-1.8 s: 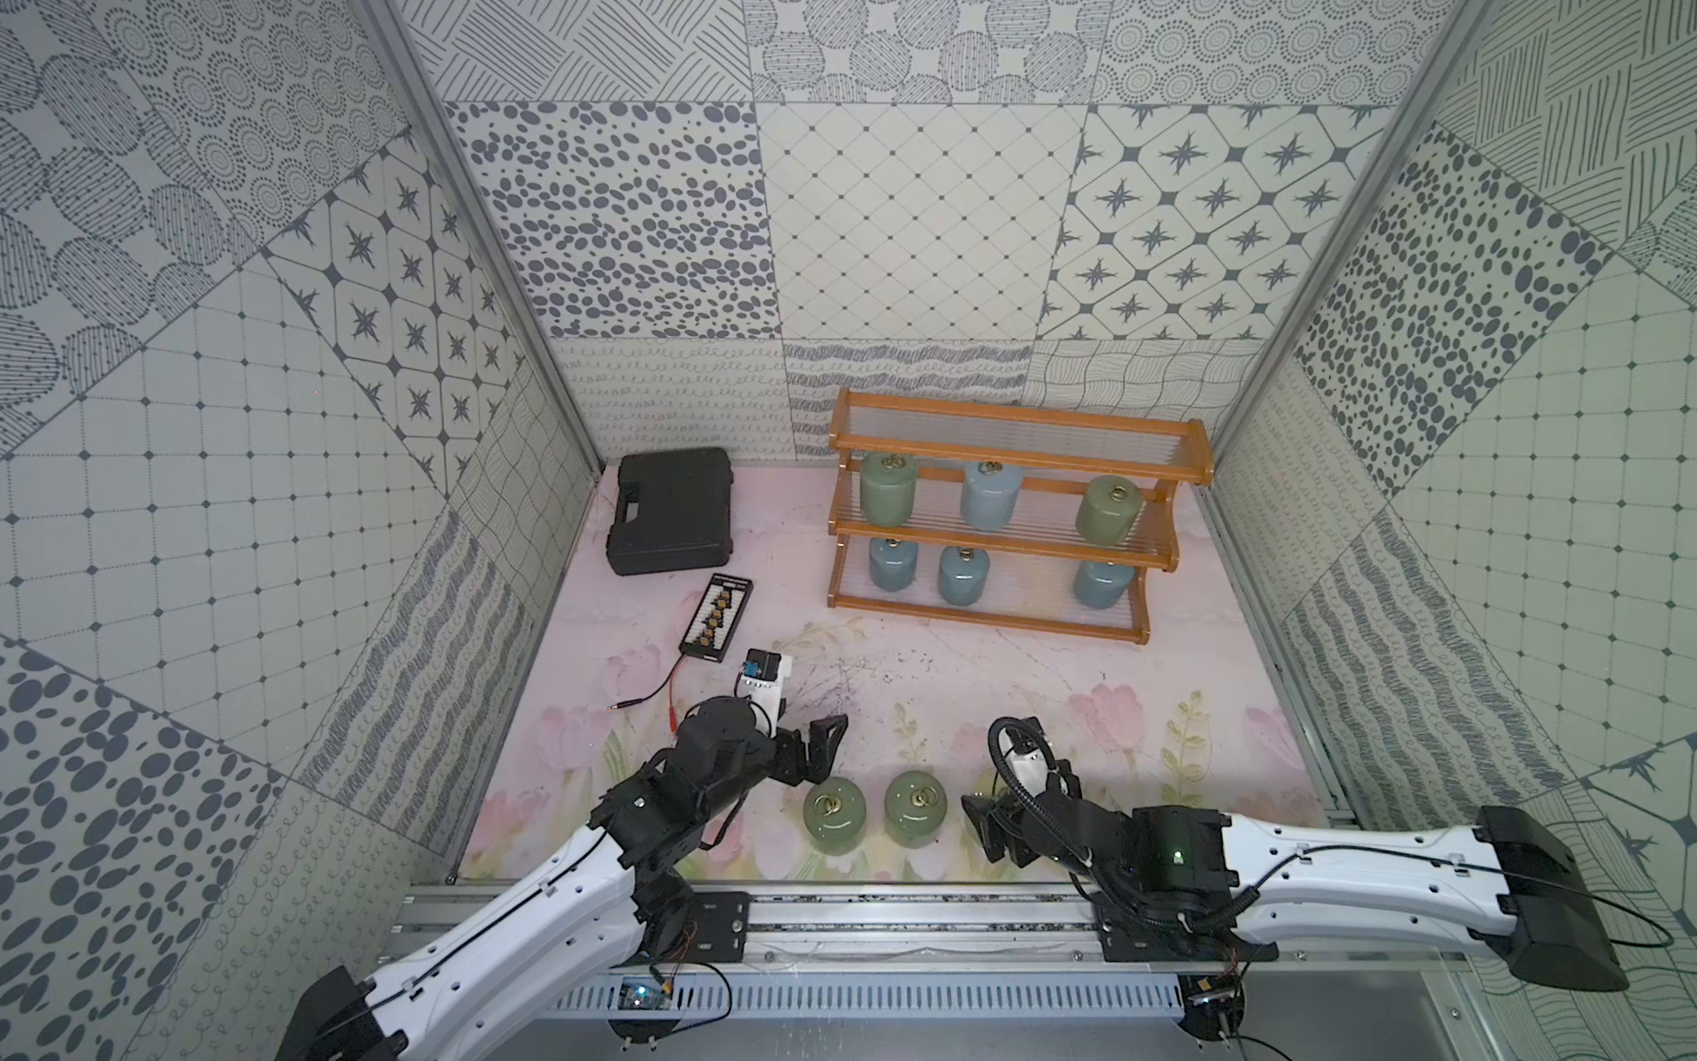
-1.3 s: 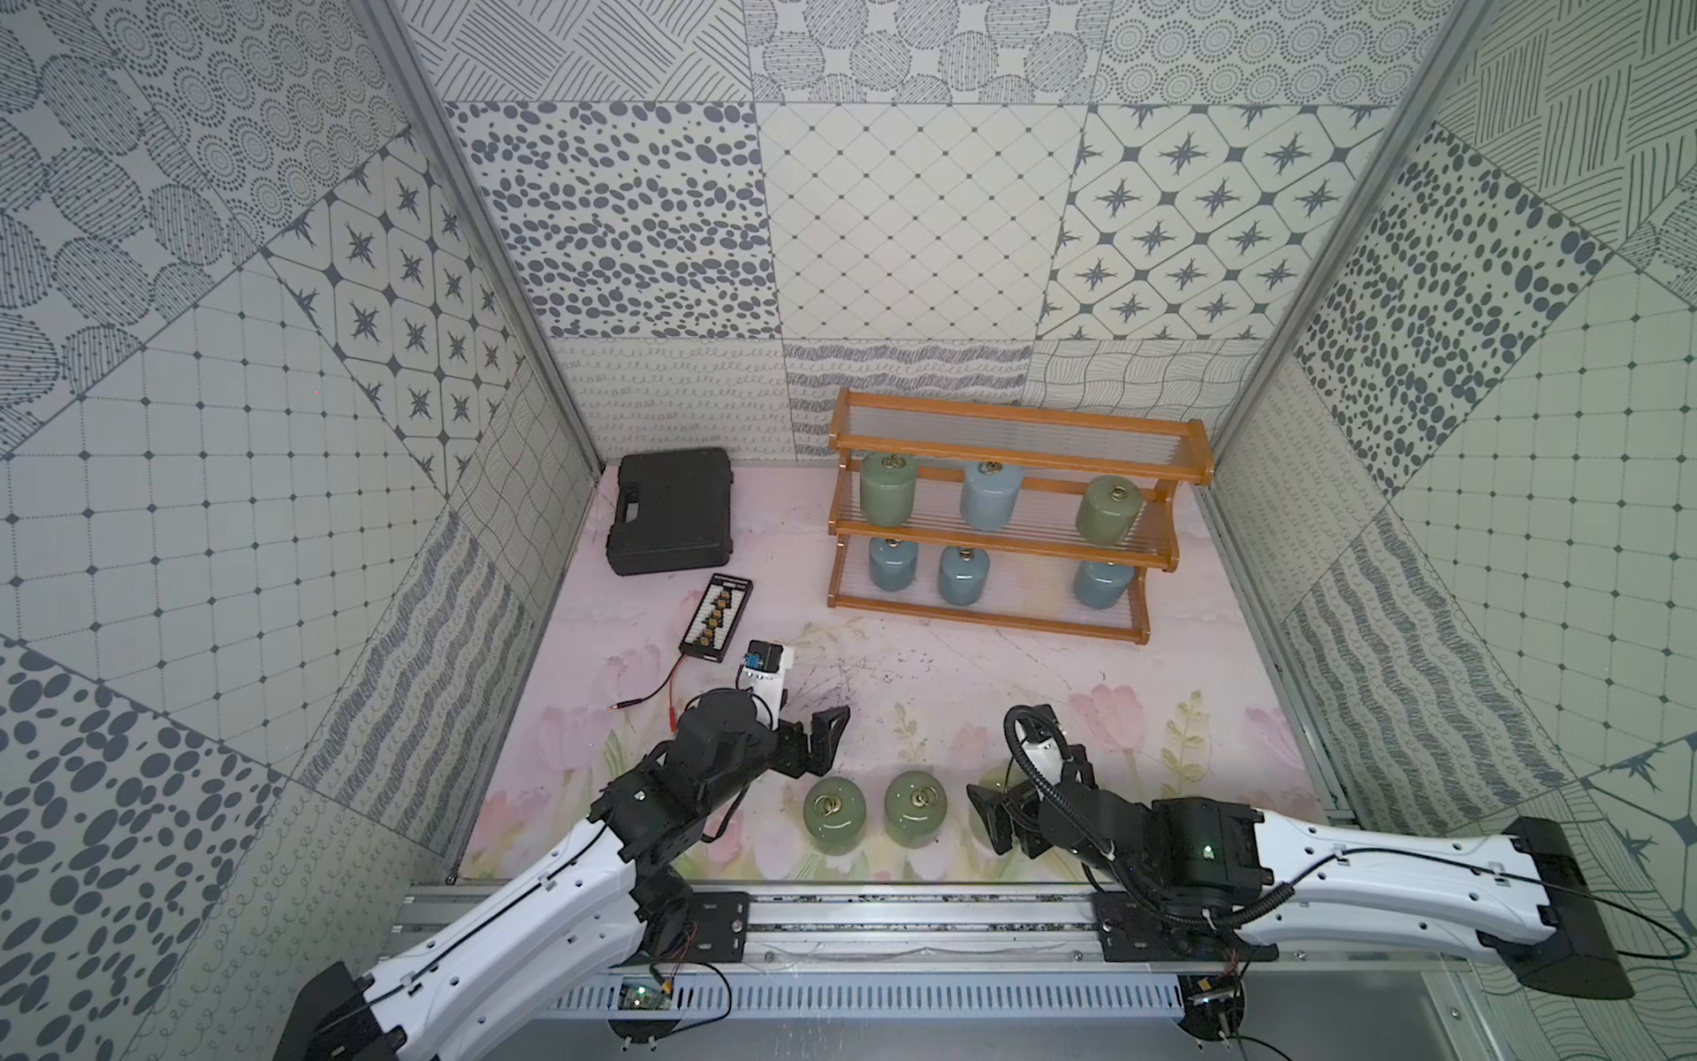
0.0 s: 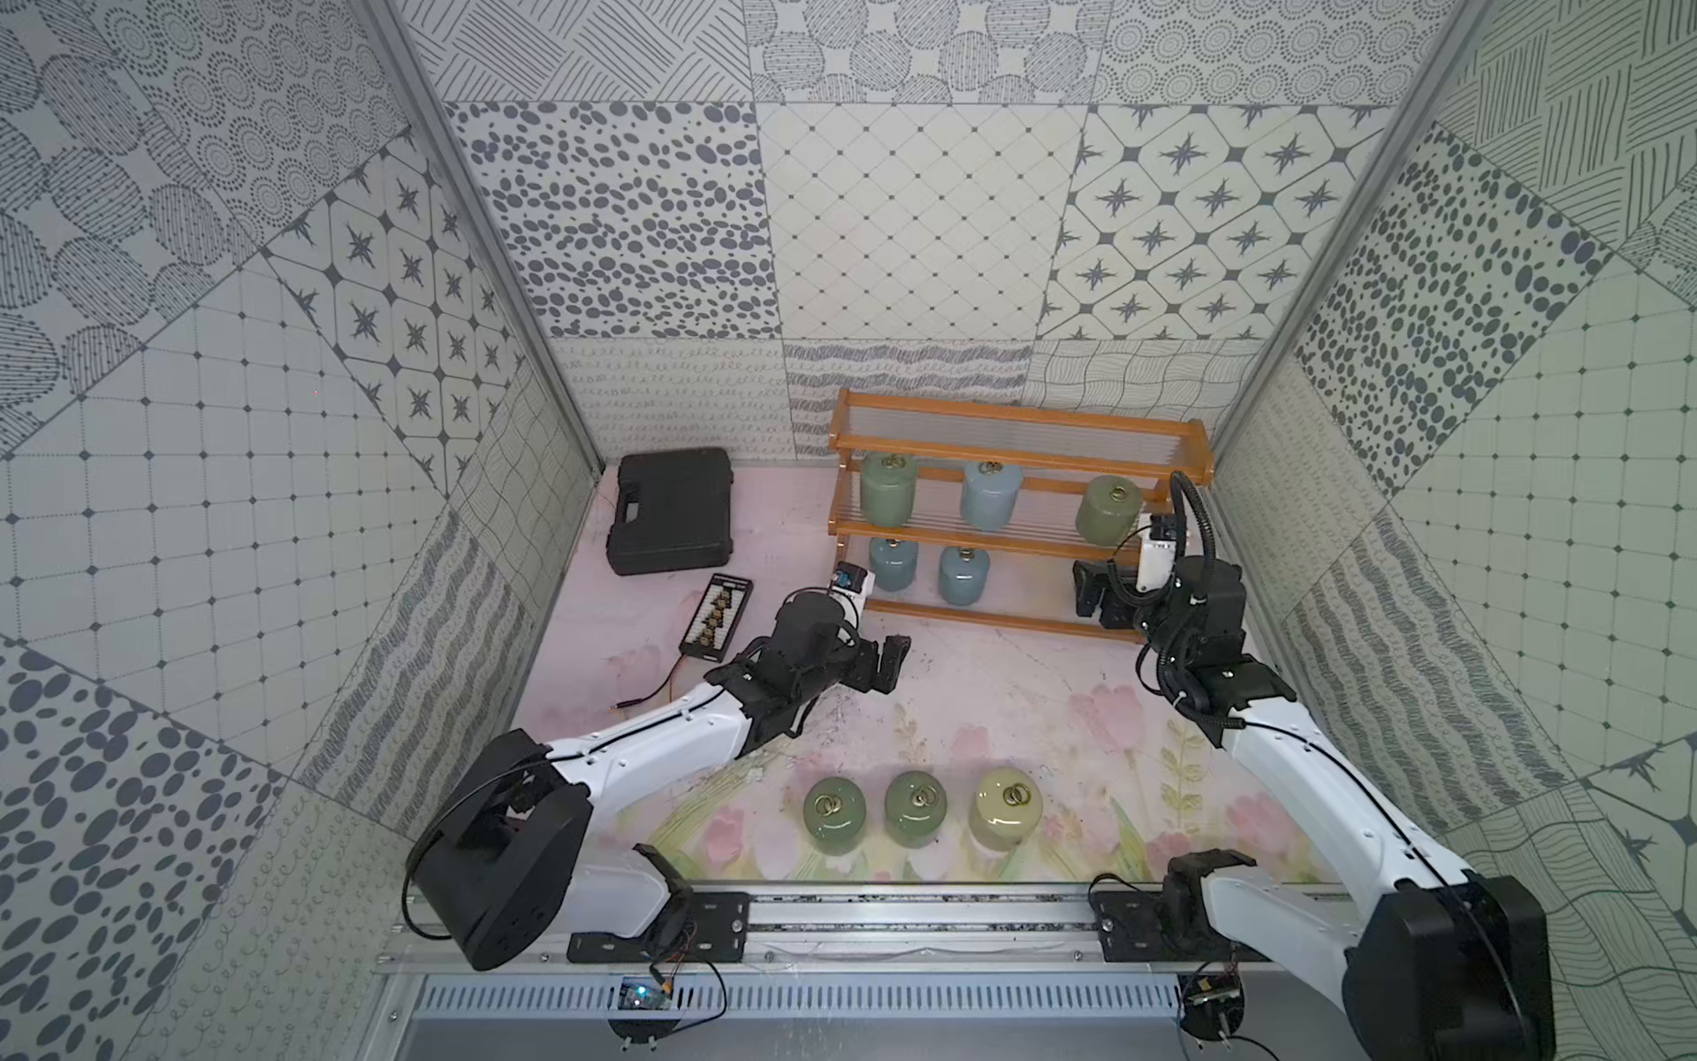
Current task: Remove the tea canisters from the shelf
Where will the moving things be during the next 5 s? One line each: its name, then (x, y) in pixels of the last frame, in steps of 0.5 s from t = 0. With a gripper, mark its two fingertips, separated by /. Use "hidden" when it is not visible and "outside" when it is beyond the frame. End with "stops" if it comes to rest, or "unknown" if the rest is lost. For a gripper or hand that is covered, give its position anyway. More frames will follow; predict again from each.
olive green tea canister: (1108, 509) (1108, 509) (1108, 509) (1108, 509) (1108, 509) (1108, 509) (1114, 524) (1096, 575) (1078, 633) (1066, 684) (1063, 694)
robot's left gripper: (849, 621)/(908, 643) (851, 618)/(910, 640) (852, 622)/(910, 643) (853, 623)/(911, 644) (850, 626)/(908, 647) (848, 628)/(907, 648) (848, 628)/(906, 649) (848, 633)/(905, 656) (842, 642)/(899, 665) (834, 650)/(891, 674) (829, 658)/(886, 683)
robot's right gripper: (1075, 565)/(1141, 566) (1078, 538)/(1143, 536) (1079, 519)/(1144, 514) (1076, 505)/(1141, 500) (1080, 499)/(1135, 495) (1078, 501)/(1130, 495) (1083, 516)/(1136, 510) (1062, 569)/(1117, 558) (1032, 649)/(1088, 641) (1041, 672)/(1096, 676) (1039, 682)/(1093, 691)

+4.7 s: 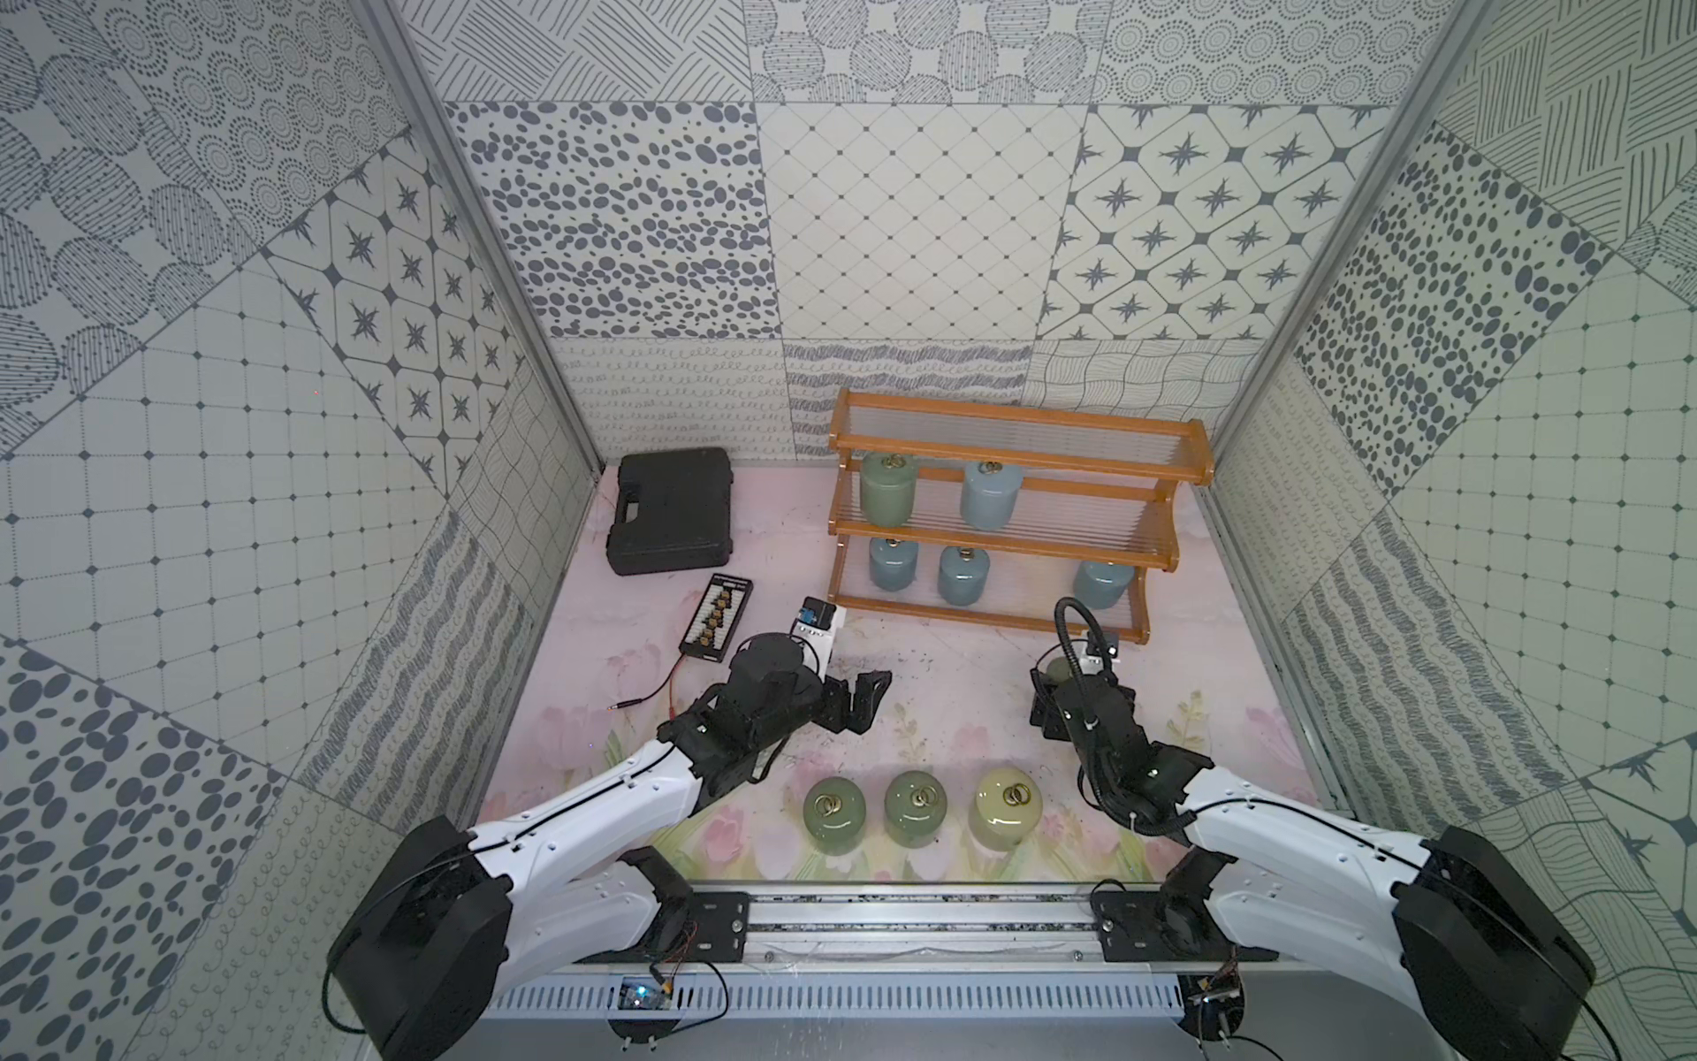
olive green tea canister: (1063, 690) (1063, 698) (1063, 703) (1062, 707) (1061, 712) (1061, 714) (1061, 714) (1060, 726) (1072, 760) (1079, 780) (1079, 780)
robot's right gripper: (1040, 676)/(1095, 683) (1039, 681)/(1093, 691) (1031, 678)/(1097, 691) (1031, 664)/(1098, 674) (1036, 664)/(1100, 672) (1035, 690)/(1094, 694) (1032, 678)/(1080, 678) (1030, 695)/(1074, 692) (1042, 733)/(1089, 730) (1051, 746)/(1105, 746) (1034, 730)/(1080, 730)

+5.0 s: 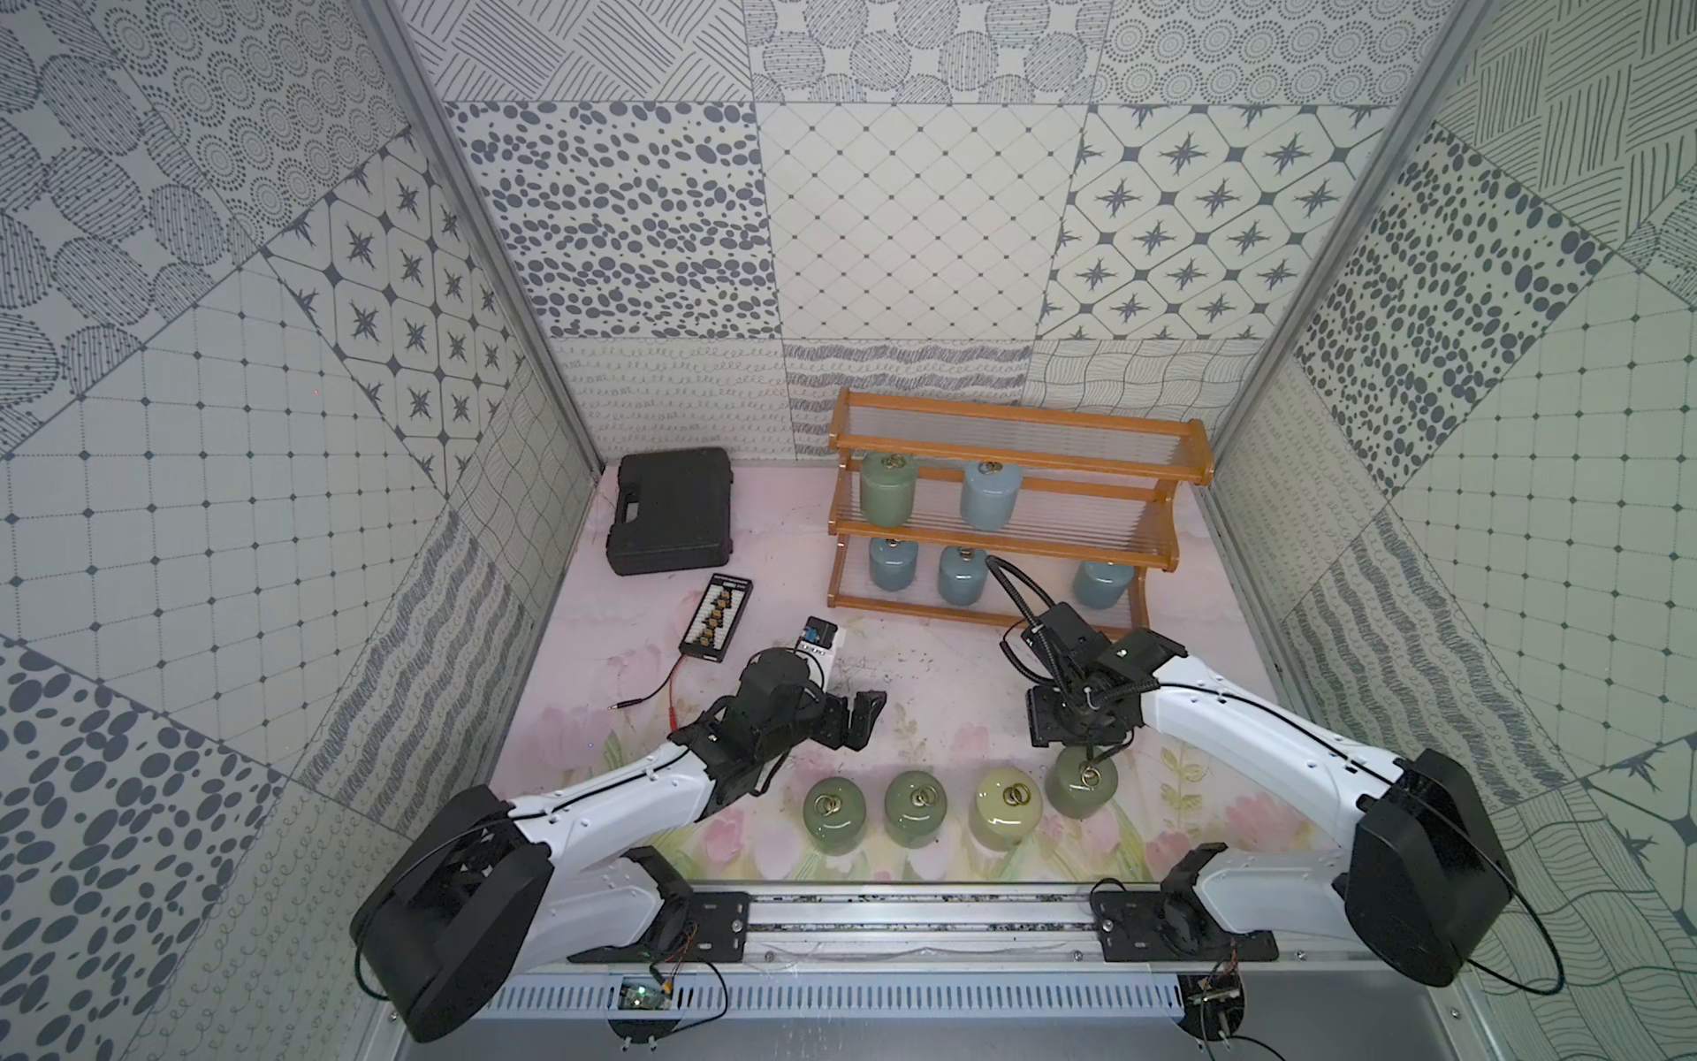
robot's left gripper: (828, 675)/(884, 698) (827, 676)/(884, 699) (828, 675)/(884, 698) (831, 645)/(889, 670) (834, 588)/(897, 615) (851, 521)/(914, 543) (854, 490)/(917, 509) (858, 473)/(920, 490) (859, 464)/(920, 480) stops
robot's right gripper: (1035, 732)/(1080, 731) (1044, 748)/(1086, 747) (1052, 752)/(1096, 751) (1033, 657)/(1094, 659) (1019, 627)/(1088, 624) (1003, 623)/(1068, 614) (1002, 628)/(1066, 619) stops

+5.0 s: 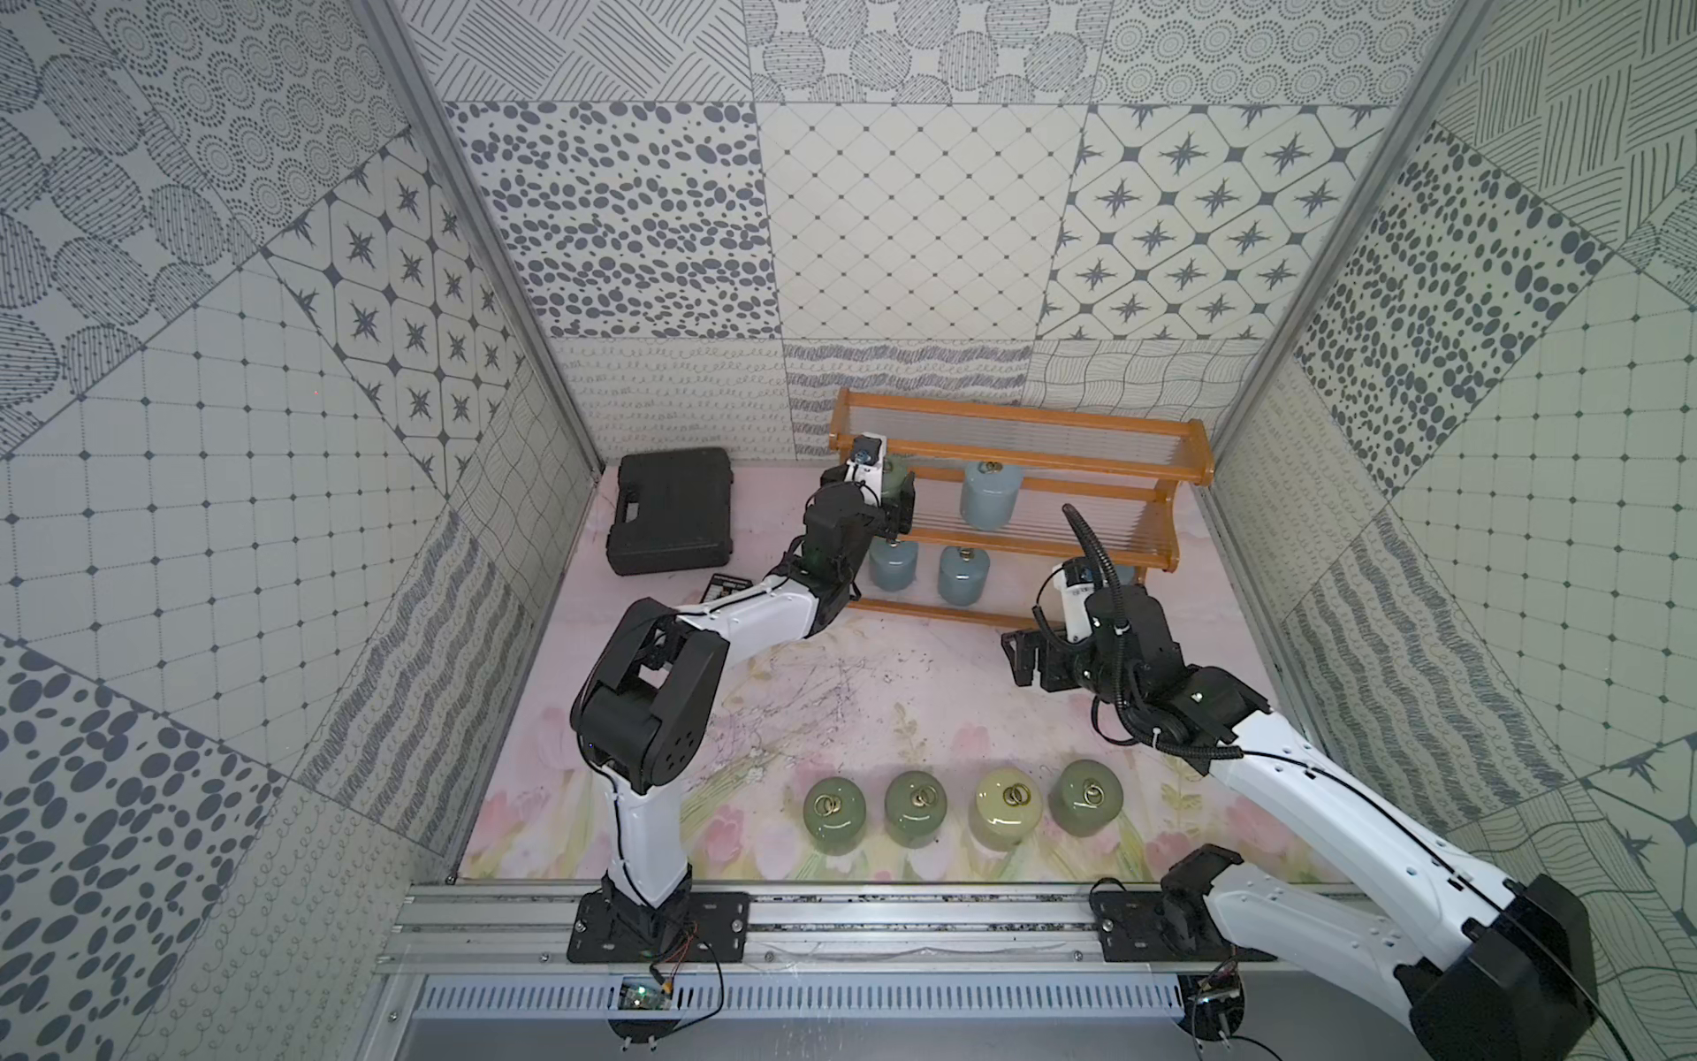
sage green tea canister: (883, 491) (849, 546) (816, 602) (784, 663) (774, 690) (776, 692) (779, 701) stops
robot's left gripper: (860, 462)/(914, 476) (841, 490)/(897, 505) (795, 572)/(851, 585) (756, 647)/(812, 653) (743, 674)/(799, 675) (748, 674)/(805, 674) (749, 681)/(808, 680) (748, 693)/(809, 694) (742, 662)/(809, 659) (762, 626)/(820, 628) (772, 669)/(815, 675)
robot's right gripper: (1004, 639)/(1068, 632) (1003, 641)/(1067, 634) (1005, 656)/(1068, 649) (1004, 658)/(1066, 650) (1002, 660)/(1063, 652) (1003, 664)/(1065, 656) (1005, 670)/(1067, 662) stops

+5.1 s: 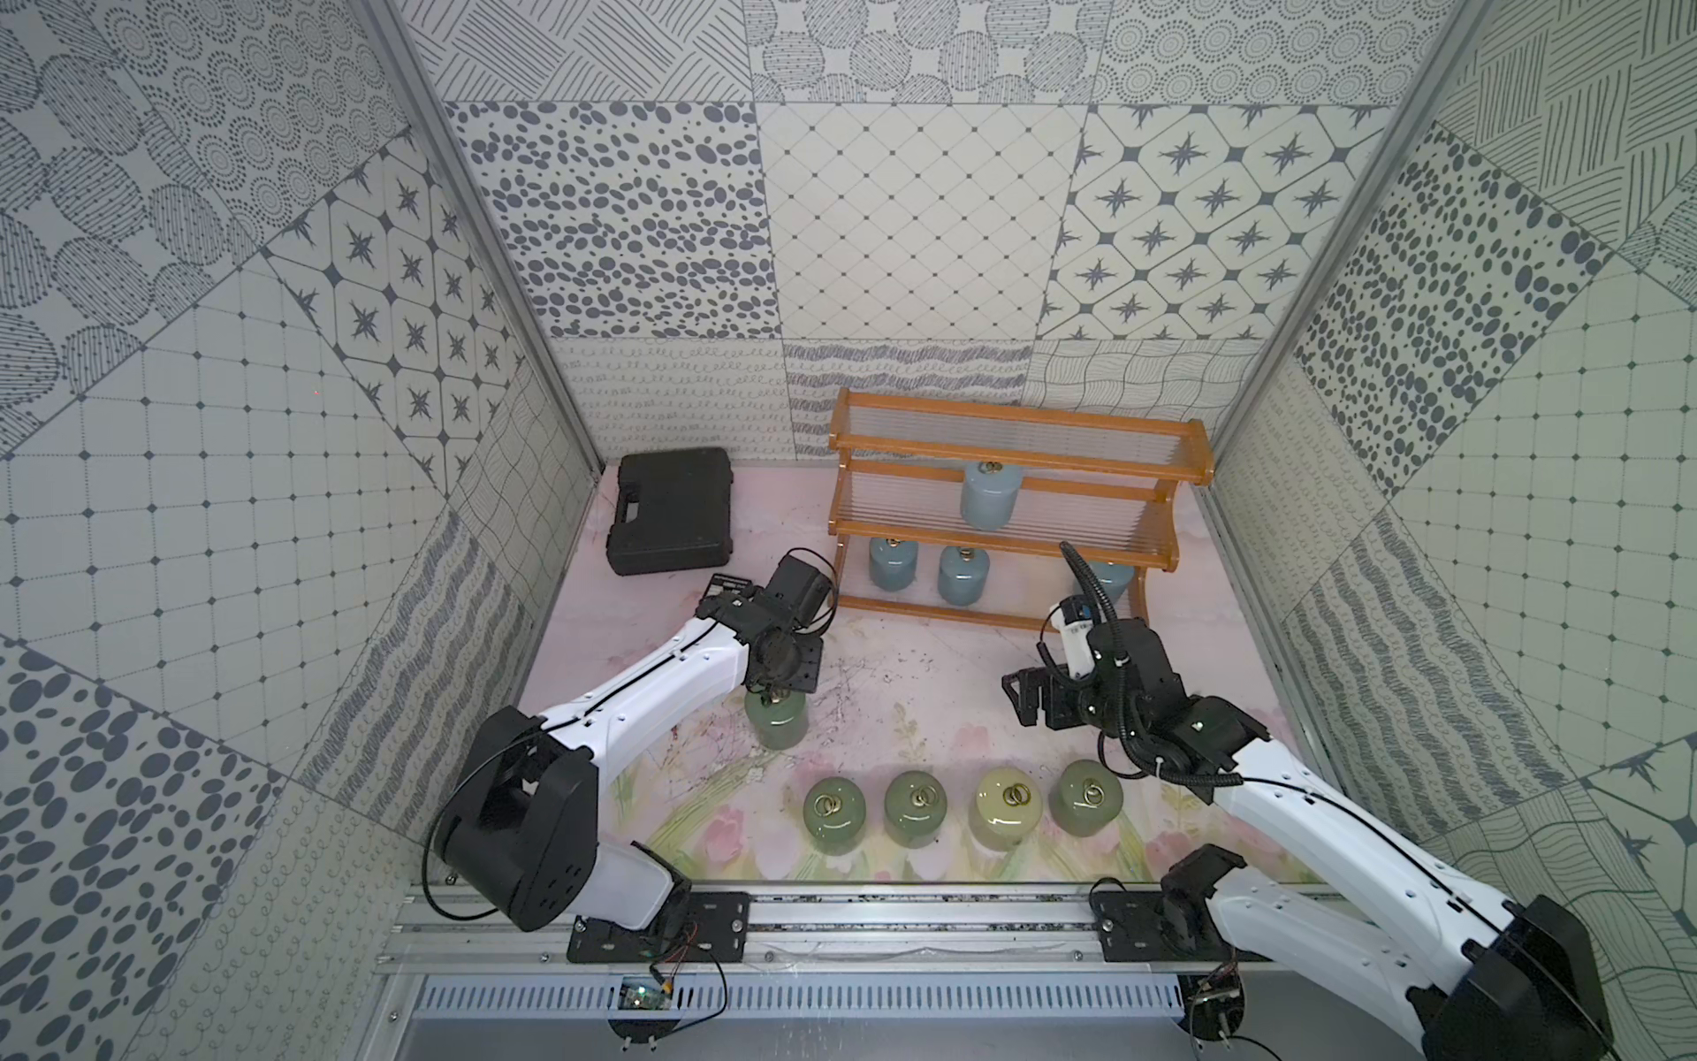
sage green tea canister: (777, 714) (774, 724) (769, 745) (772, 745) (771, 747) (767, 754) (756, 775) (747, 797) stops
robot's left gripper: (773, 669)/(810, 674) (763, 680)/(798, 684) (746, 703)/(793, 707) (758, 701)/(808, 712) (758, 704)/(800, 713) (751, 712)/(795, 719) (734, 734)/(780, 737) (726, 751)/(774, 755) (720, 770)/(778, 773) (739, 712)/(808, 714) (747, 657)/(818, 666)
robot's right gripper: (1004, 682)/(1065, 673) (1003, 685)/(1063, 676) (1000, 688)/(1059, 679) (1001, 687)/(1060, 677) (999, 688)/(1057, 678) (997, 690)/(1055, 680) (992, 692)/(1049, 682) (991, 692)/(1046, 681) (992, 691)/(1048, 680) (1001, 659)/(1058, 650) (1008, 594)/(1070, 583)

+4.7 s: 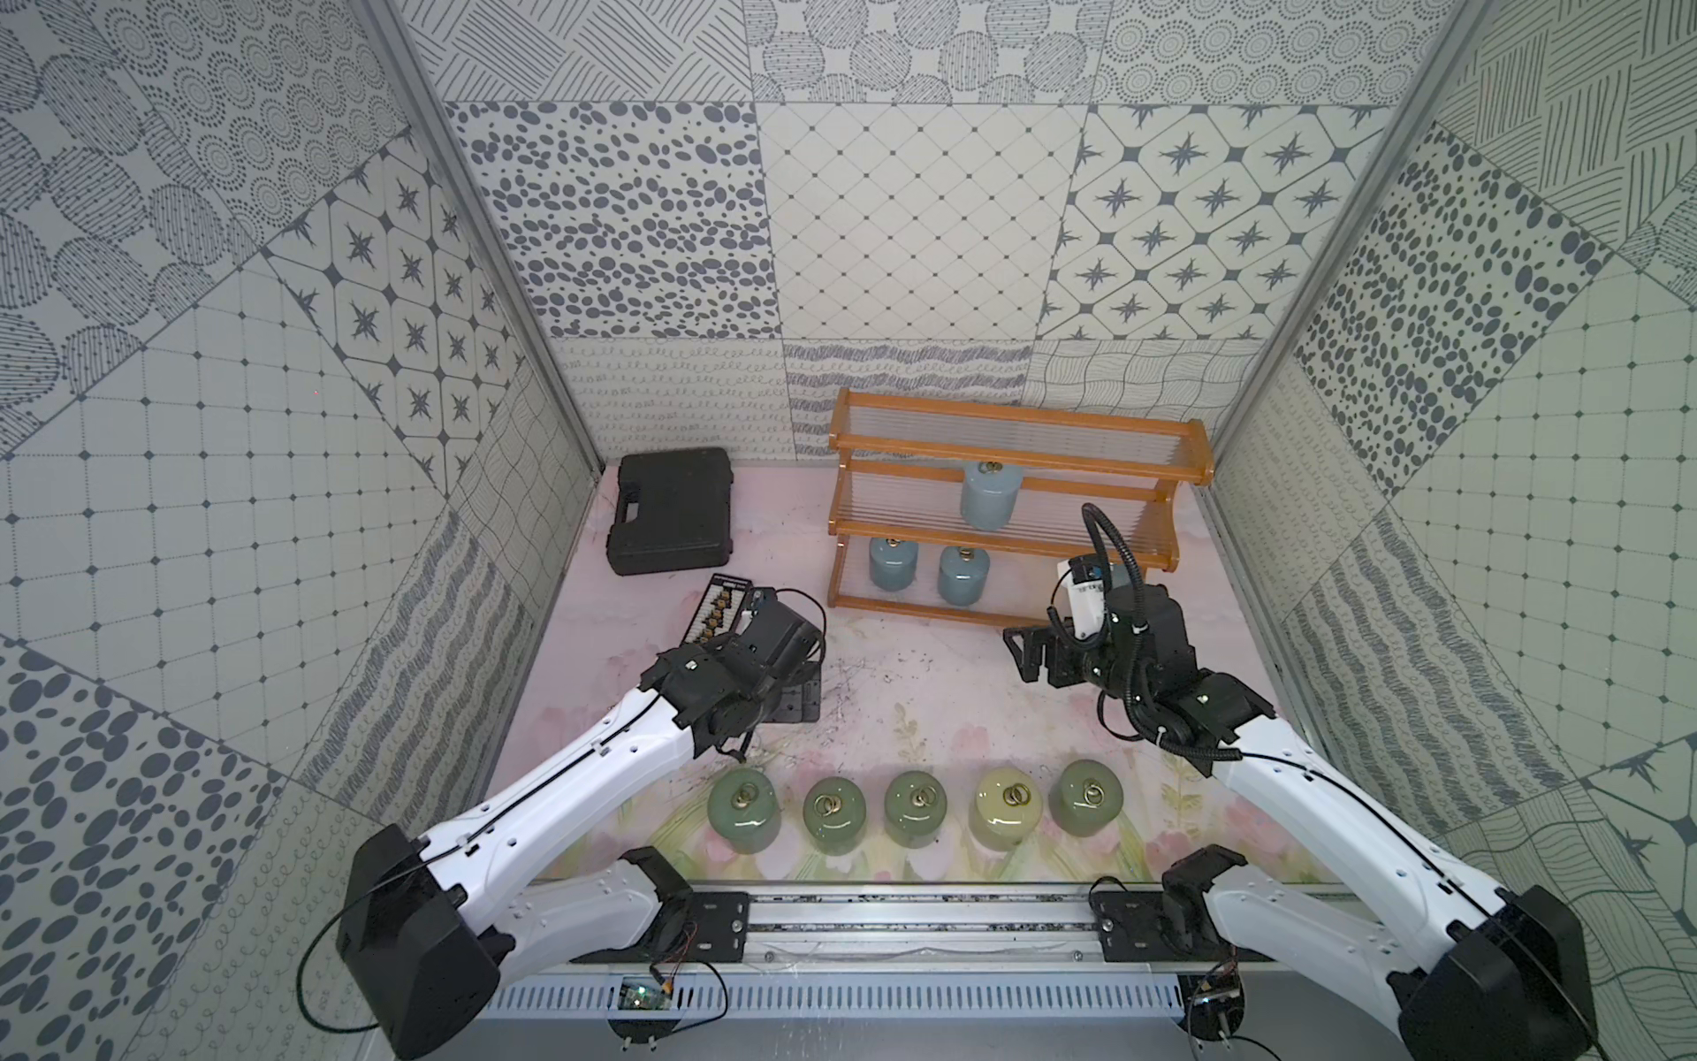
light blue tea canister: (989, 493) (989, 493) (989, 493) (989, 493) (989, 493) (991, 493) (989, 503) (967, 533) (941, 592) (928, 647) (915, 667)
robot's left gripper: (736, 685)/(807, 687) (759, 647)/(828, 658) (770, 638)/(838, 652) (773, 640)/(840, 656) (774, 643)/(841, 660) (778, 643)/(844, 659) (781, 644)/(846, 660) stops
robot's right gripper: (1005, 634)/(1065, 624) (997, 570)/(1060, 559) (975, 516)/(1038, 503) (964, 497)/(1027, 483) (958, 482)/(1020, 469) (965, 477)/(1018, 465) (963, 487)/(1013, 472) (934, 528)/(981, 503) (902, 602)/(946, 573) (900, 655)/(944, 625) (885, 674)/(927, 645)

